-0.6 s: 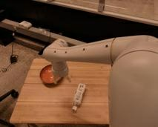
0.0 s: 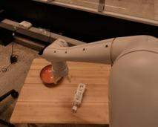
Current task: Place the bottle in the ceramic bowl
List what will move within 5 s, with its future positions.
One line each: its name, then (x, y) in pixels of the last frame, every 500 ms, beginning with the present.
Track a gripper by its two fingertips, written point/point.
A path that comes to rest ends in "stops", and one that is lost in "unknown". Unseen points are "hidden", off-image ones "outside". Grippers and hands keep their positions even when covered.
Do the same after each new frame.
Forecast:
small white-capped bottle: (79, 97) (79, 97) (79, 97) (79, 97) (79, 97) (79, 97) (79, 97) (79, 97) (79, 97) (79, 98) (78, 92)
robot's right gripper: (56, 84)/(71, 82) (56, 84)/(71, 82) (56, 84)/(71, 82) (56, 84)/(71, 82) (57, 83)/(72, 82) (67, 86)/(81, 86) (70, 90)/(84, 91) (73, 92)/(87, 94) (73, 93)/(87, 94) (77, 94)/(84, 95) (79, 89)/(81, 89)

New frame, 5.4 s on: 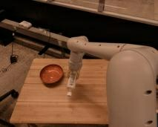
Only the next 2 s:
small white-capped bottle: (72, 81) (61, 73) (55, 70) (53, 71) (51, 73)
robot's right gripper: (73, 79)/(74, 79) (62, 71)/(63, 71) (50, 67)/(56, 66) (45, 70)/(57, 67) (47, 71)/(59, 68)

